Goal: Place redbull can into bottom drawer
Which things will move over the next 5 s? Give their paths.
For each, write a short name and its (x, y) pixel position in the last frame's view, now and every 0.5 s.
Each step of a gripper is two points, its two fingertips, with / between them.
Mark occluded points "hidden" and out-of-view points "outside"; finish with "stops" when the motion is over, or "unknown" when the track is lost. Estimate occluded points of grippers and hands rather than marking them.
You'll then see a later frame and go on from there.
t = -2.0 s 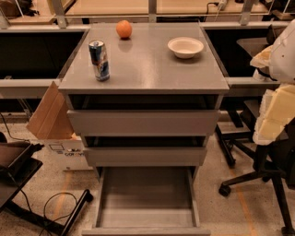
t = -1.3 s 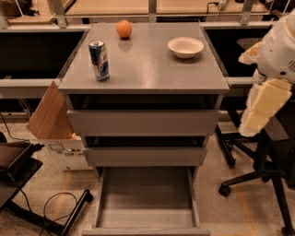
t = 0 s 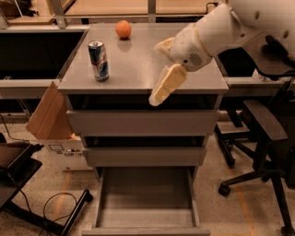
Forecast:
Red Bull can: (99, 60) (99, 60) (99, 60) (99, 60) (99, 60) (99, 60) (99, 60) (99, 60) (96, 60) (93, 60) (89, 60)
robot gripper: (153, 102)/(155, 47) (138, 100)/(142, 50) (121, 94)/(129, 50) (113, 91)/(124, 50) (103, 92)/(118, 53) (96, 83)/(115, 46) (89, 73)/(112, 39) (81, 71)/(102, 42) (80, 66)/(94, 46) (80, 64)/(90, 48) (77, 64)/(87, 48)

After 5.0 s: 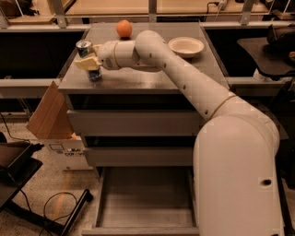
Red Bull can: (89, 60) (84, 63) (79, 65) (78, 75) (101, 102) (123, 119) (127, 119) (136, 141) (142, 164) (144, 180) (139, 181)
robot gripper: (77, 64)/(87, 48) (70, 68)/(81, 49) (63, 71)/(76, 51) (61, 82)/(76, 60) (85, 108)/(100, 88) (107, 126)/(122, 107) (112, 125)/(127, 106) (121, 147)/(135, 131) (128, 170)/(142, 155) (131, 185)/(143, 172) (127, 186)/(138, 172)

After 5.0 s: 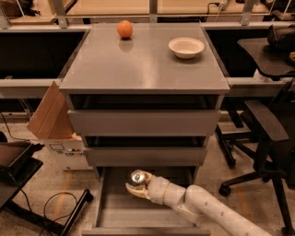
Red Bull can: (139, 181) (127, 189) (123, 197) (124, 198) (127, 193) stops
robot gripper: (127, 186)/(138, 172) (116, 194)/(125, 180) (114, 201)/(121, 187) (116, 201)/(123, 188) (119, 197)/(126, 184) (118, 196)/(125, 184) (116, 201)/(123, 181) (119, 210)/(129, 177) (122, 213)/(130, 178) (139, 225)/(145, 186) (140, 234)/(146, 193)

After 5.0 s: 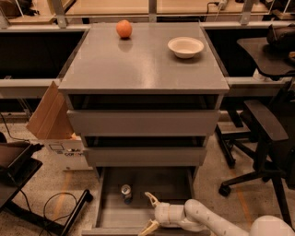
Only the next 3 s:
robot gripper: (140, 234)/(146, 193) (139, 234)/(145, 193) (148, 233)/(157, 192) (160, 231)/(172, 192) (167, 234)/(179, 200) (172, 234)/(185, 204) (173, 234)/(188, 201)

